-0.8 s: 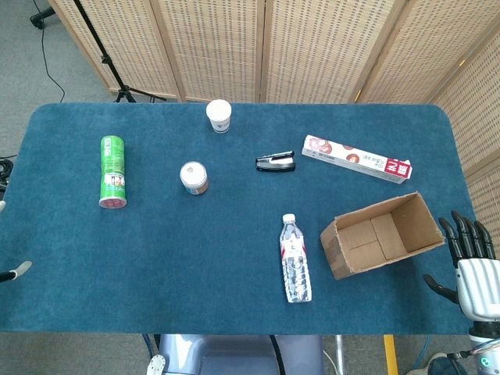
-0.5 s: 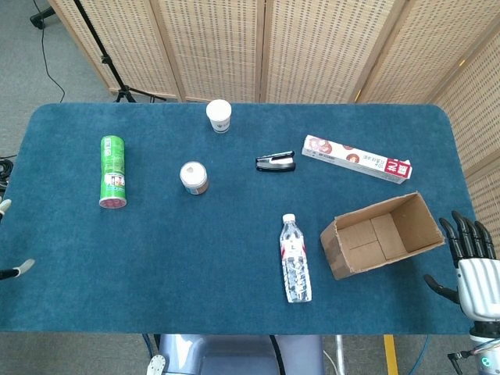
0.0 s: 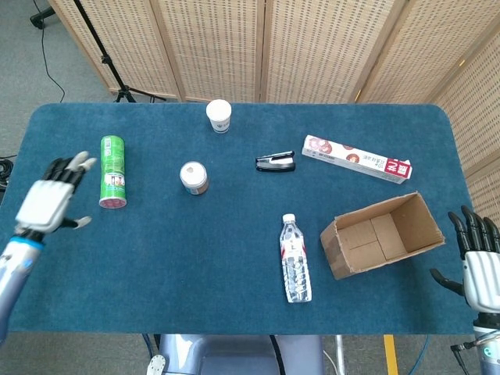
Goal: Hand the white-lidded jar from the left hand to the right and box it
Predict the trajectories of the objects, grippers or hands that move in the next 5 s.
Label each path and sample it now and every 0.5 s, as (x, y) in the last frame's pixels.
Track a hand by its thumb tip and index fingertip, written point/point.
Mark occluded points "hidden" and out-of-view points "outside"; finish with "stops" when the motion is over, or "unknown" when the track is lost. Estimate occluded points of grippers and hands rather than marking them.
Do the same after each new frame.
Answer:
white-lidded jar: (194, 178) (194, 178) (194, 182) (200, 194) (230, 251) (242, 268) (238, 266) stops
left robot hand: (89, 220)/(95, 160) (170, 195)/(191, 146) (184, 199)/(201, 162) (198, 211)/(215, 182) (230, 266)/(248, 247) (236, 279)/(273, 252) (190, 242)/(225, 198) (71, 241)/(58, 184) (38, 247)/(14, 186) (36, 252)/(12, 190) (35, 254)/(11, 191)
right robot hand: (432, 270)/(450, 213) (444, 264)/(466, 207) (445, 265)/(469, 208) (446, 266)/(470, 209) (446, 267)/(471, 210) (446, 267)/(472, 210) (448, 267)/(473, 210) (442, 266)/(464, 209) (406, 249)/(414, 190) (324, 268)/(296, 219) (260, 284)/(227, 249)

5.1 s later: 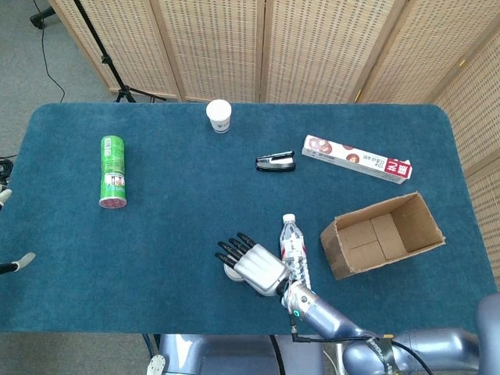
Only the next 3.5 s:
white-lidded jar: (238, 266) (237, 265) (235, 248) (320, 191) (394, 213) (379, 230) (372, 234) (370, 234)
left robot hand: (34, 255)/(11, 191) (29, 253)/(4, 189) (30, 253)/(5, 189) (36, 255)/(12, 191) (41, 256)/(20, 194) (40, 256)/(19, 193) (41, 258)/(20, 195) (39, 265)/(18, 203)
right robot hand: (248, 286)/(216, 255) (241, 279)/(216, 248) (244, 263)/(221, 230) (327, 209)/(313, 170) (395, 231)/(389, 193) (397, 242)/(387, 186) (409, 240)/(405, 179) (414, 261)/(420, 205)

